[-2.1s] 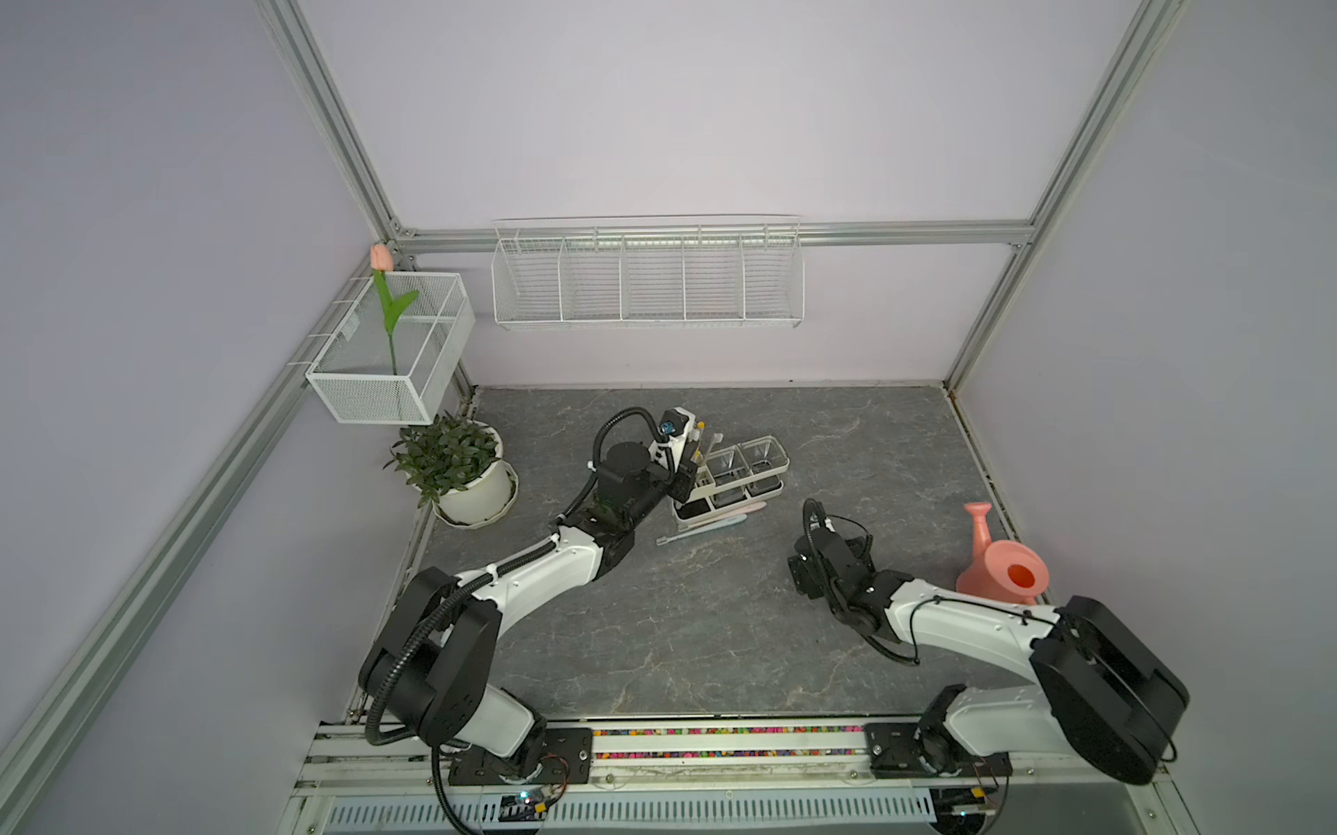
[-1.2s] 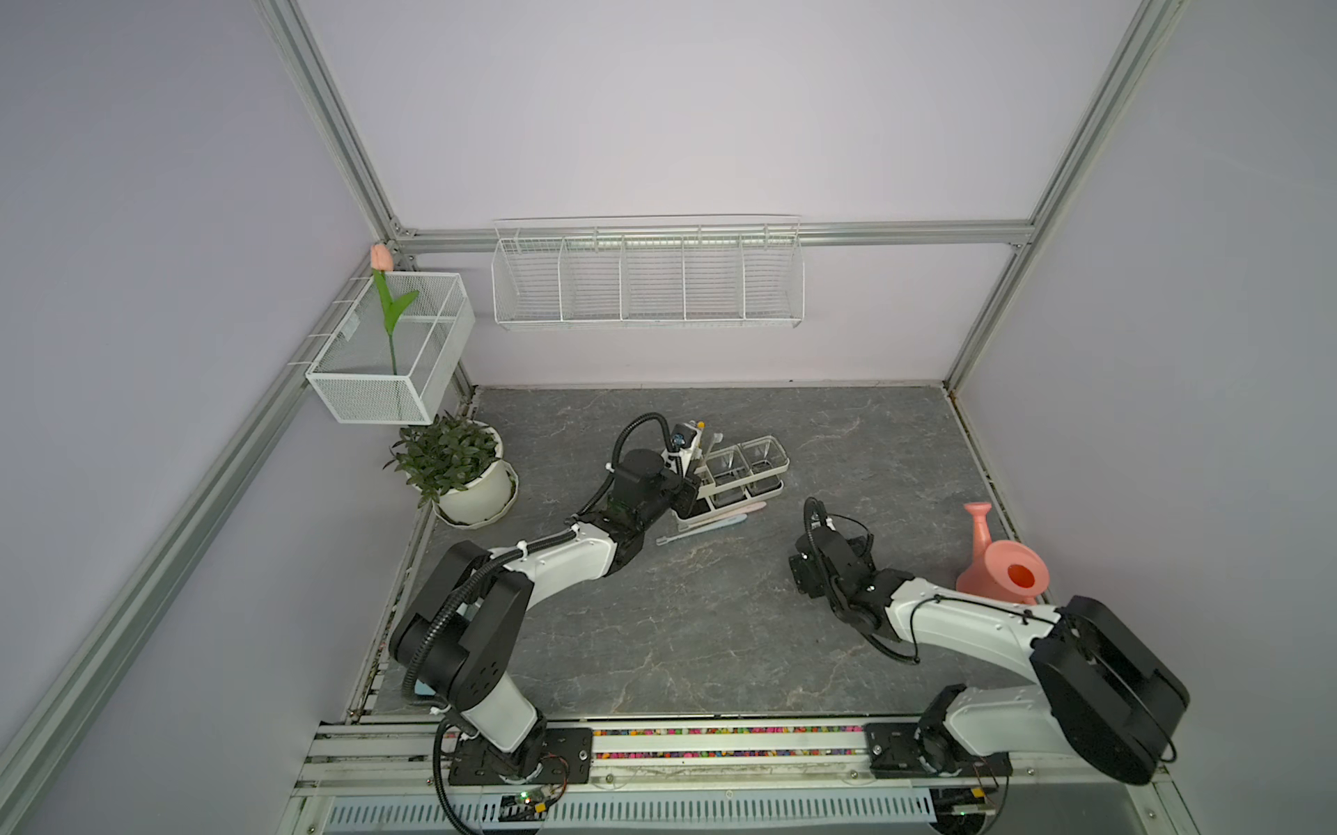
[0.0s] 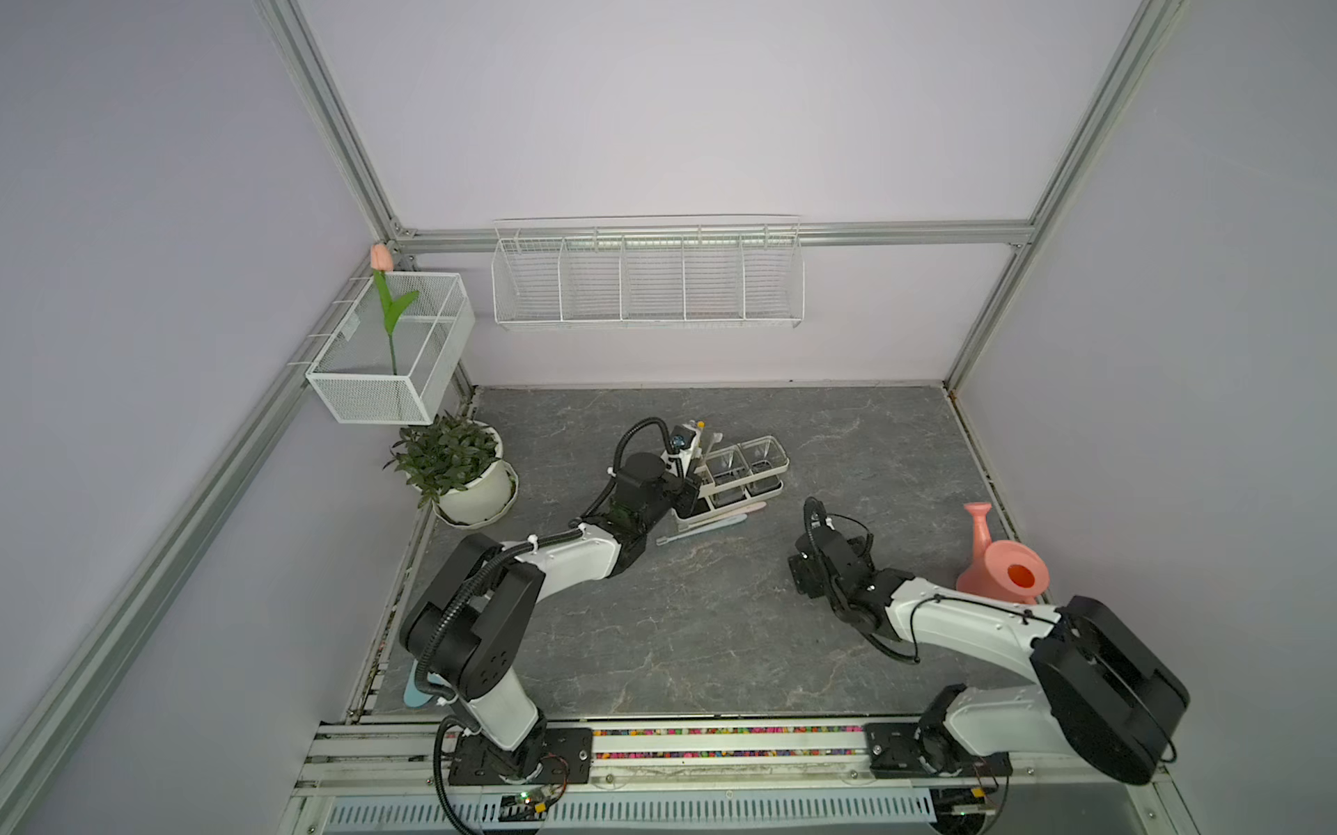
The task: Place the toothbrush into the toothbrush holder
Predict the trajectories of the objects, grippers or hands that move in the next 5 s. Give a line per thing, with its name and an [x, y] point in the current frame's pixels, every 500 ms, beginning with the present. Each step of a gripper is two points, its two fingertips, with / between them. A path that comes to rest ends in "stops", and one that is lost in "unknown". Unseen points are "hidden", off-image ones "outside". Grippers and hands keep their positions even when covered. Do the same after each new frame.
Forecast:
robot's left gripper: [694, 460]/[697, 461] [694, 459]/[697, 460] [693, 460]/[698, 463] [688, 463]/[698, 468] [684, 465]/[696, 471] [684, 456]/[701, 464] [687, 450]/[705, 459] [690, 445]/[709, 456] [659, 442]/[681, 449] [626, 506]/[652, 512] [621, 522]/[647, 528]
robot's right gripper: [801, 557]/[845, 544] [802, 559]/[846, 545] [801, 559]/[846, 545] [801, 559]/[846, 545] [802, 559]/[846, 545] [801, 559]/[845, 545] [799, 561]/[843, 547] [794, 563]/[838, 547] [775, 572]/[815, 552] [776, 570]/[817, 550] [762, 581]/[799, 559]

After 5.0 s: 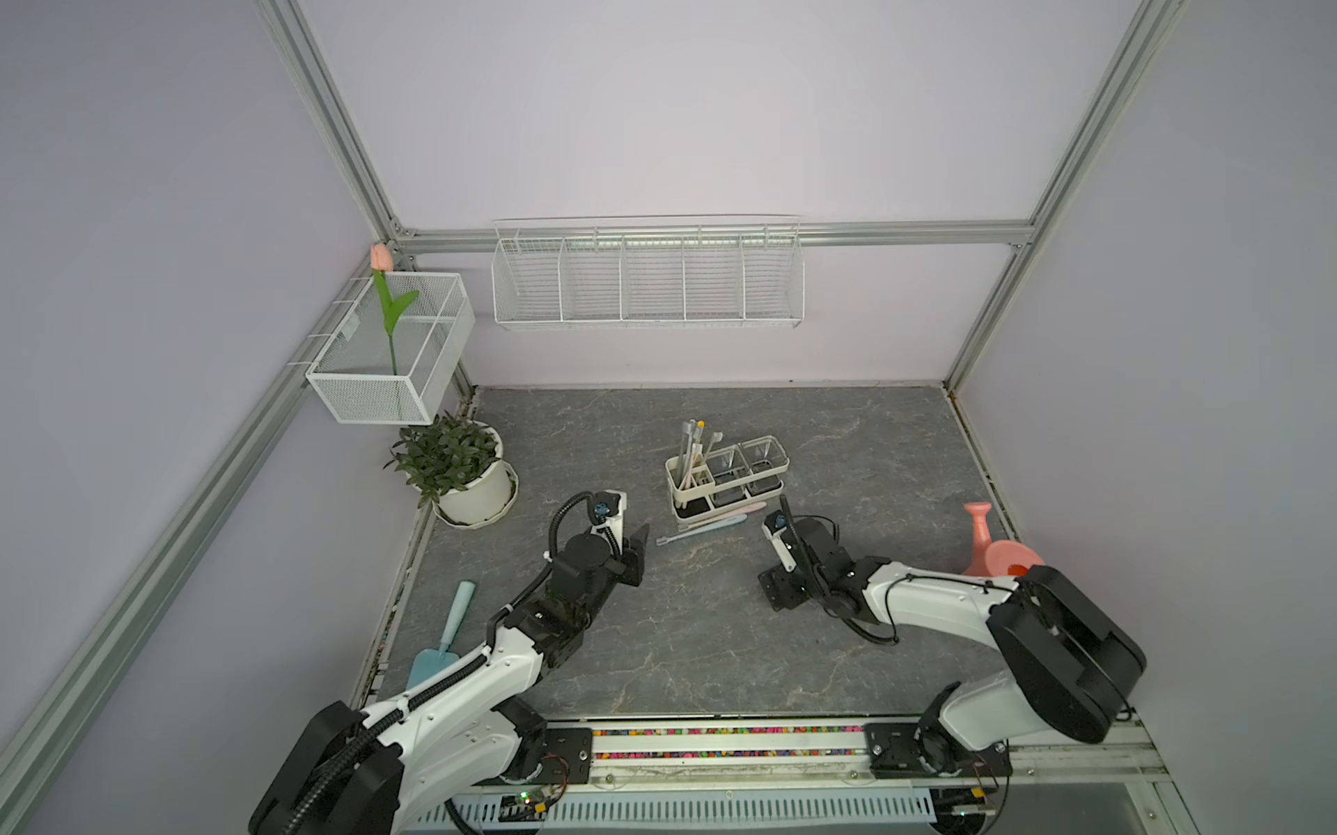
robot's left gripper: [621, 522]/[647, 528] [614, 521]/[642, 526] [608, 521]/[637, 525] [603, 521]/[632, 524] [570, 524]/[602, 519] [558, 528]/[593, 521] stops
robot's right gripper: [762, 581]/[799, 559] [729, 571]/[761, 543] [701, 593]/[721, 548] [685, 602]/[692, 553] [680, 599]/[683, 550] [667, 586]/[670, 537] [670, 588]/[671, 547] [666, 579]/[668, 537] [665, 561]/[669, 520] [670, 570]/[673, 531] [670, 571]/[672, 533]

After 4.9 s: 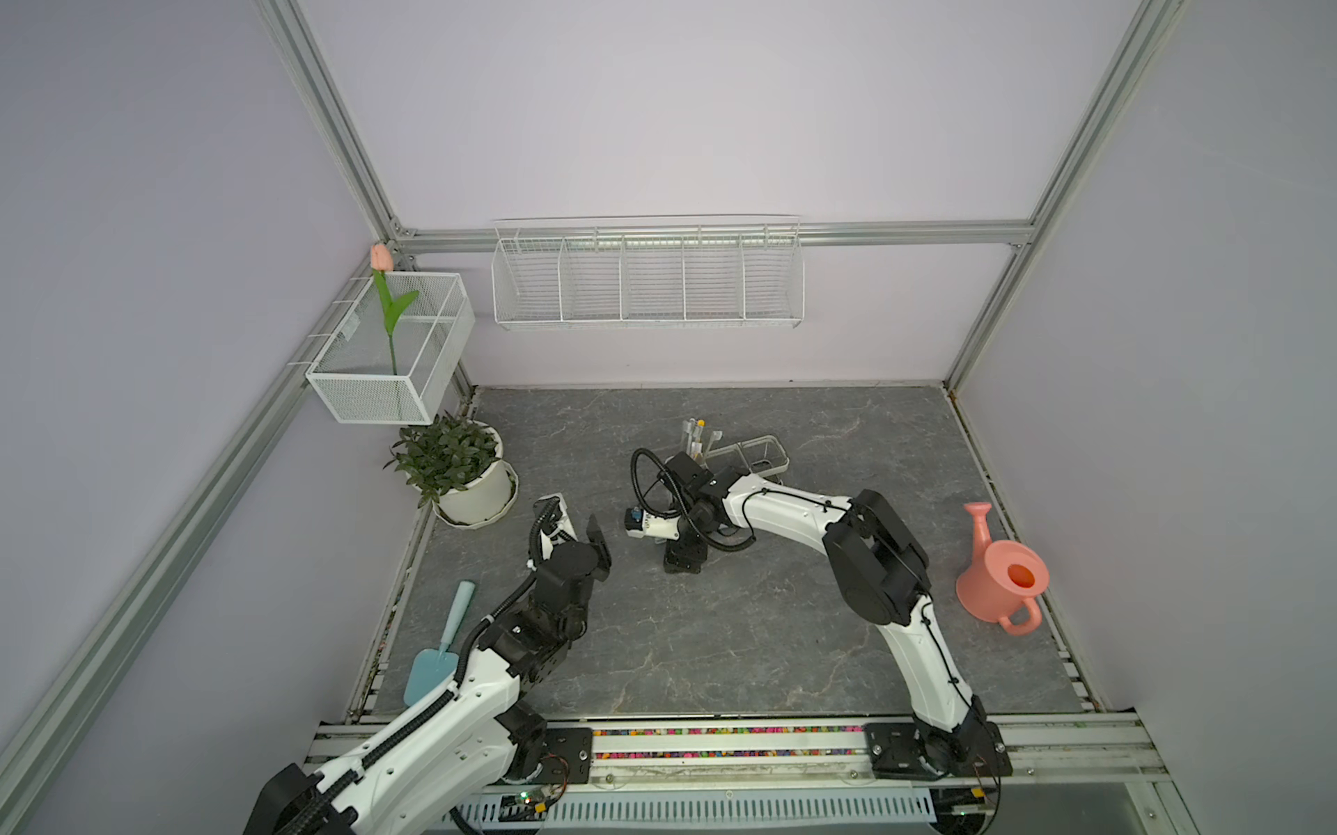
robot's left gripper: [556, 527]/[593, 519] [556, 526]/[593, 517] [557, 526]/[594, 517] [556, 526]/[594, 517] [555, 525]/[593, 516] [554, 524]/[592, 515] [600, 520]/[637, 523] [654, 527]/[685, 543] [661, 525]/[692, 543] [609, 510]/[649, 524] [605, 514]/[645, 525]
robot's right gripper: [670, 571]/[672, 533] [669, 569]/[672, 535] [669, 563]/[671, 545] [668, 561]/[669, 550] [664, 555]/[666, 551] [668, 555]/[671, 550] [686, 529]/[690, 525] [689, 514]/[694, 509] [691, 515]/[698, 509] [690, 556]/[704, 544] [689, 570]/[703, 555]

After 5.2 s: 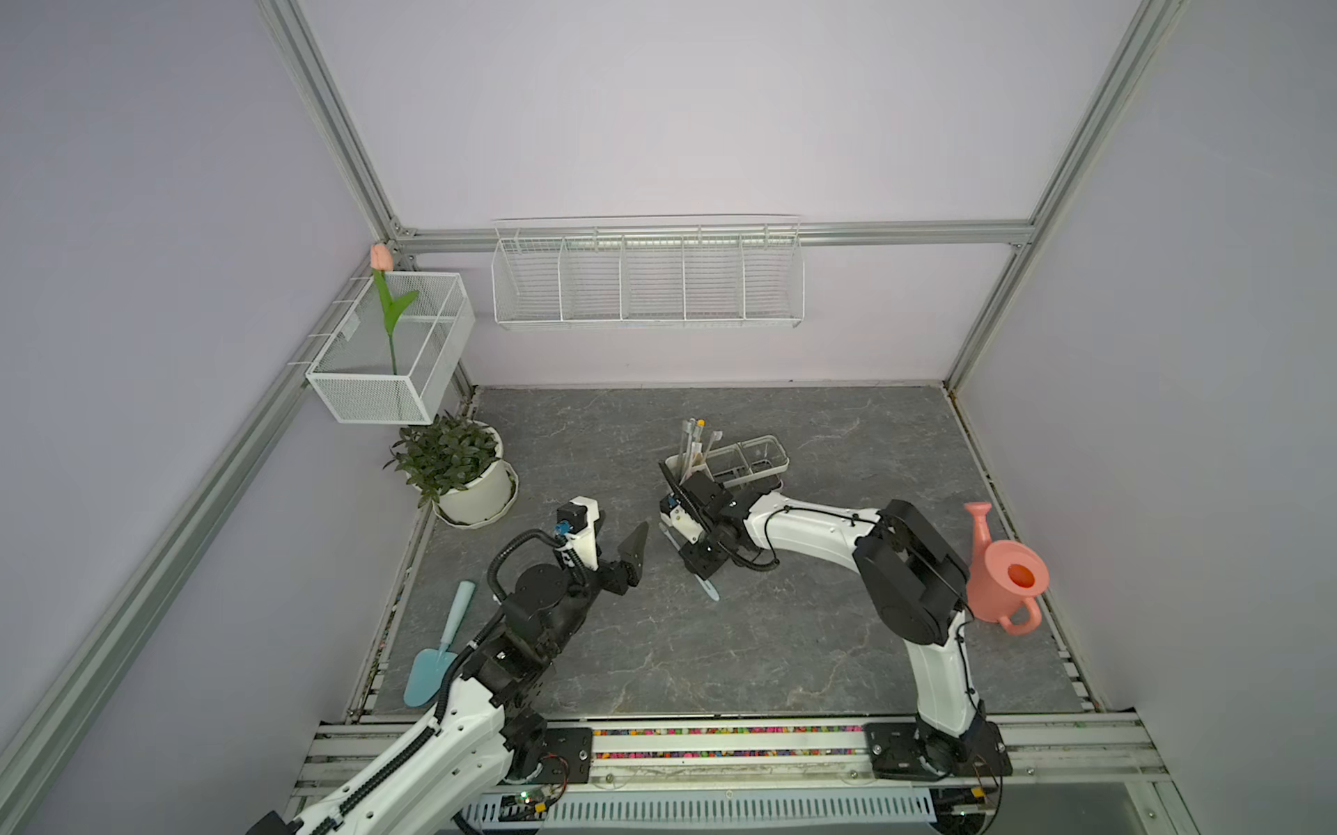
light blue toothbrush: [689, 562] [689, 562] [692, 560] [699, 556] [702, 545] [694, 534] [685, 536] [682, 535] [679, 533] [671, 530] [658, 524]
robot's left gripper: [605, 514]/[645, 525] [602, 514]/[643, 524] [599, 515]/[640, 523] [599, 521]/[643, 525] [627, 524]/[665, 530] [651, 523]/[684, 531] [656, 523]/[683, 528] [669, 522]/[681, 524] [676, 522]/[679, 523] [664, 512]/[666, 513] [654, 507]/[656, 508]
robot's right gripper: [689, 569]/[703, 554] [688, 567]/[693, 560] [689, 568]/[692, 564] [697, 564]/[700, 560] [702, 549]/[705, 546] [692, 540]/[696, 537] [686, 544]/[690, 541] [682, 545]/[686, 541] [679, 545]/[682, 542] [684, 551]/[709, 528] [732, 542]/[775, 517]

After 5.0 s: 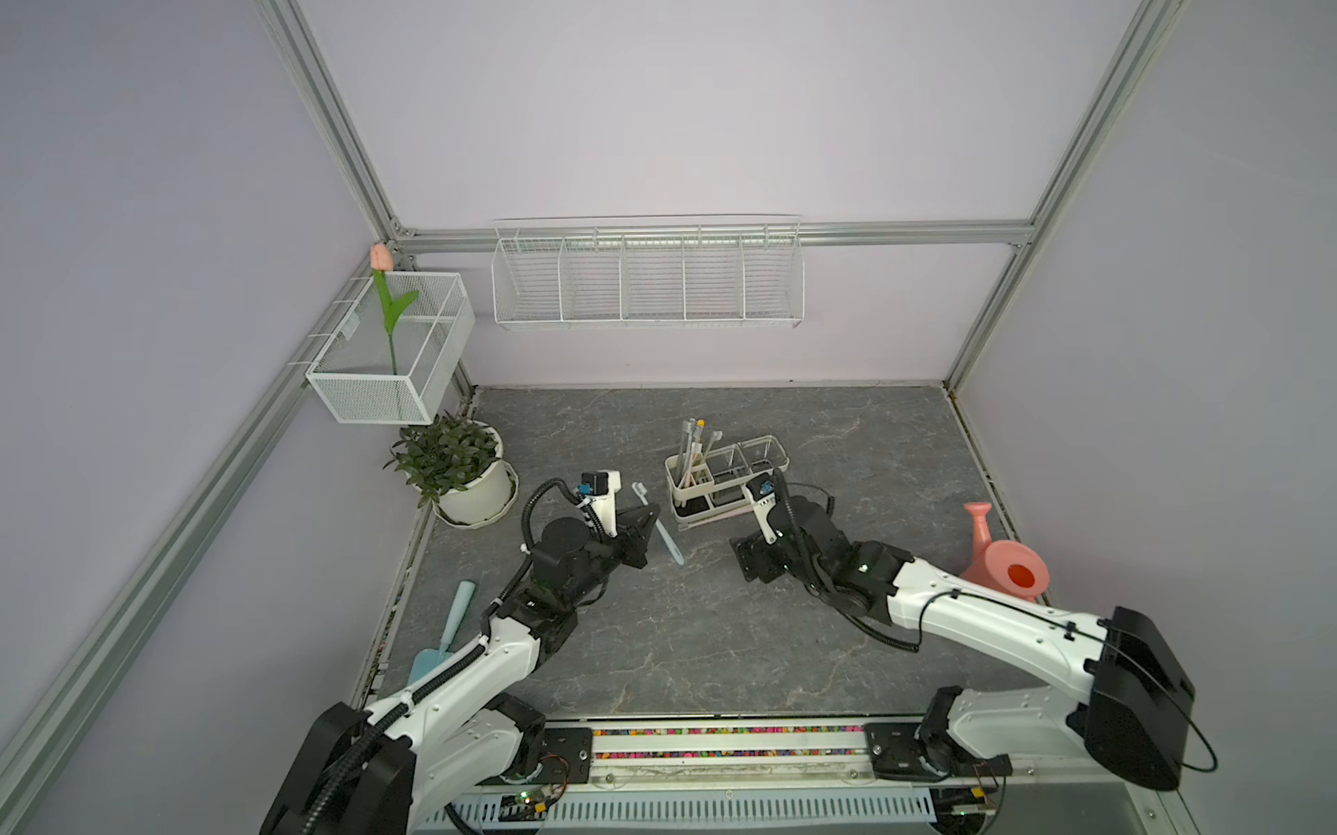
light blue toothbrush: [658, 524] [652, 518] [675, 451] hidden hidden hidden hidden hidden hidden [704, 466] [704, 466]
robot's left gripper: [654, 507]/[656, 508] [647, 501]/[650, 502] [673, 435]/[675, 436] [721, 430]/[724, 432] [718, 432]/[721, 434] [717, 430]/[720, 431] [713, 434]/[716, 436] [709, 445]/[713, 447] [705, 445]/[718, 452] [708, 441]/[725, 451] [679, 440]/[700, 451]
robot's right gripper: [732, 542]/[775, 517] [761, 544]/[807, 528] [760, 548]/[806, 533] [775, 550]/[823, 534] [777, 546]/[823, 530] [780, 544]/[826, 529] [784, 544]/[830, 528] [786, 548]/[833, 532] [791, 549]/[837, 533] [777, 561]/[819, 541] [756, 556]/[794, 530]

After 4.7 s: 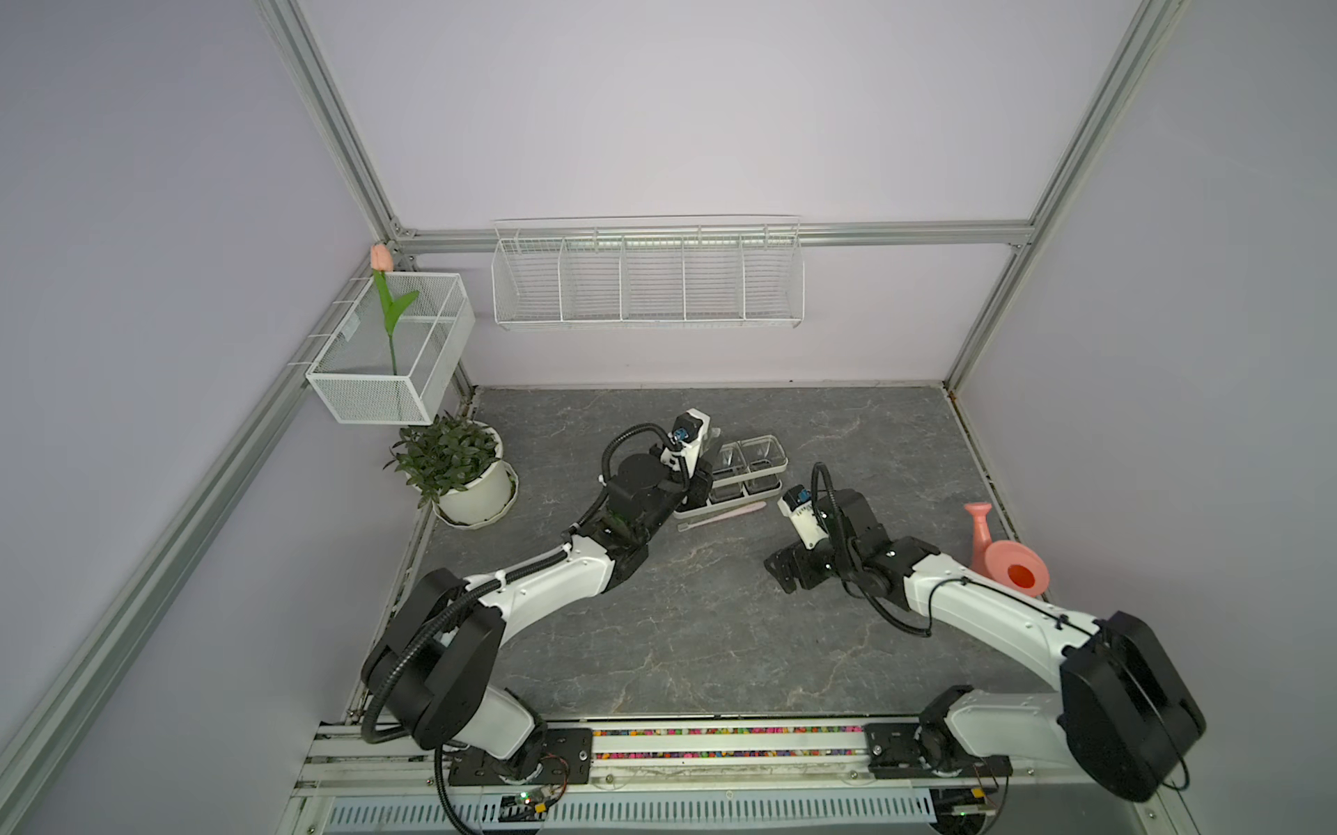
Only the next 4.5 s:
pink toothbrush: [723, 516] [723, 516] [723, 516] [723, 516] [723, 516] [721, 517] [721, 519] [721, 522] [712, 529] [705, 537]
robot's left gripper: [703, 431]/[722, 442] [664, 446]/[687, 457] [636, 476]/[661, 487] [625, 498]/[651, 510] [622, 498]/[649, 511] [619, 499]/[647, 512] [616, 504]/[646, 516] [611, 504]/[642, 516] [600, 502]/[632, 512] [591, 503]/[624, 512]
robot's right gripper: [766, 564]/[805, 541] [749, 539]/[785, 515] [735, 524]/[767, 503] [734, 518]/[766, 498] [728, 510]/[760, 491] [730, 522]/[760, 503] [734, 525]/[764, 504] [733, 532]/[758, 511] [720, 547]/[736, 530] [713, 558]/[724, 546]

